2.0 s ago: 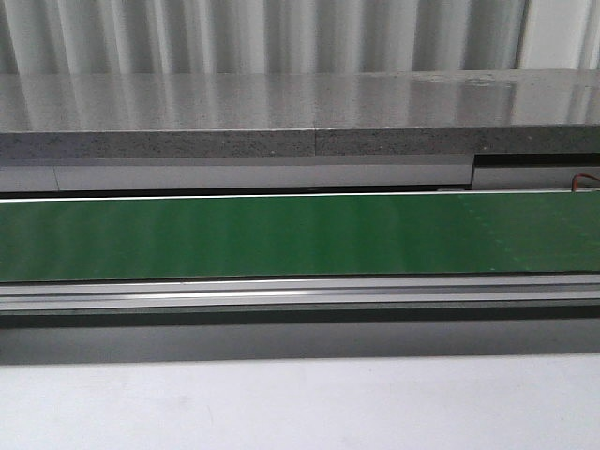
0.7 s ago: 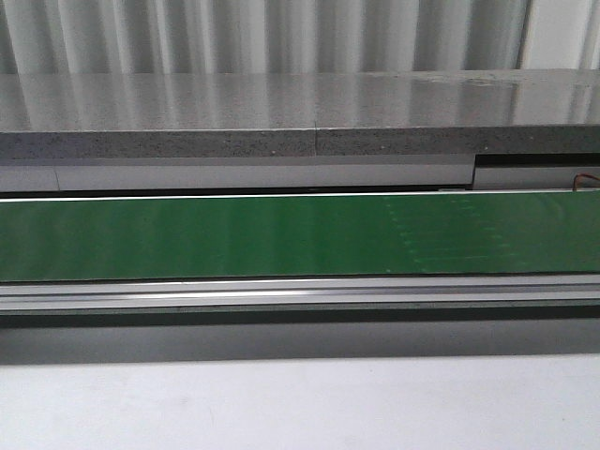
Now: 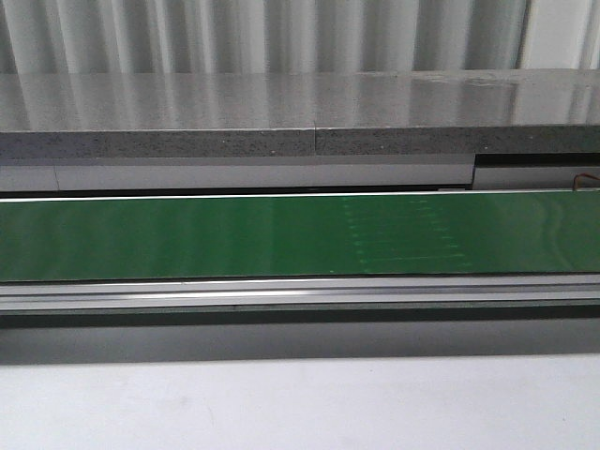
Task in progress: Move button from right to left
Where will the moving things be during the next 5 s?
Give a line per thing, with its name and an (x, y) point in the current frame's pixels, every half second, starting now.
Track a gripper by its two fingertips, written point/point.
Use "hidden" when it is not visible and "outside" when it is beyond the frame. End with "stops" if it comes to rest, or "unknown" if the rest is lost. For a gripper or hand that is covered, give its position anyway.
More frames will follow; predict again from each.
yellow-capped push button with blue base: hidden hidden hidden hidden hidden hidden hidden hidden (595, 211) (581, 212) (557, 212)

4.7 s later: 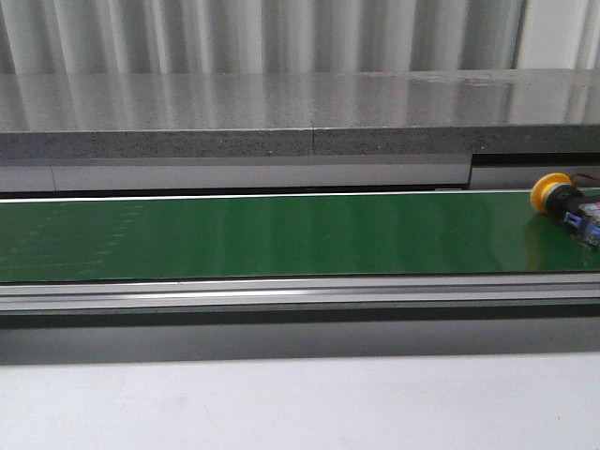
yellow-capped push button with blue base: (576, 212) (544, 213) (512, 213) (478, 214) (441, 215) (405, 215) (367, 216) (334, 216) (302, 217) (268, 218) (232, 219)
robot's left gripper: outside outside outside outside outside outside outside outside outside outside/(88, 172) (145, 193)/(225, 188)

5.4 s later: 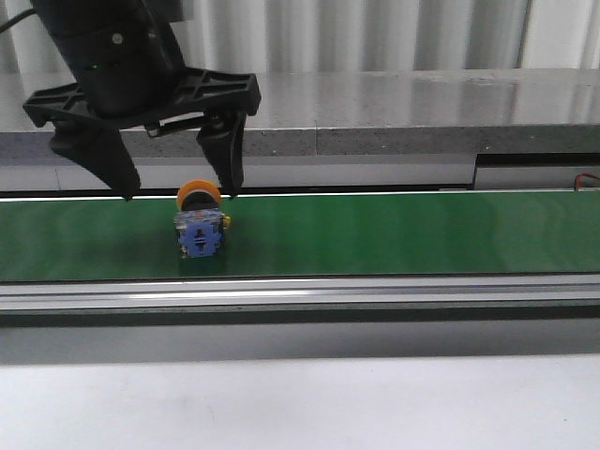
yellow-capped push button with blue base: (201, 219) (143, 190) (60, 113) hidden hidden hidden hidden hidden hidden hidden hidden
robot's left gripper: (156, 222)/(233, 223) (154, 264)/(197, 269) (44, 140)/(83, 150) outside outside outside outside outside outside outside outside

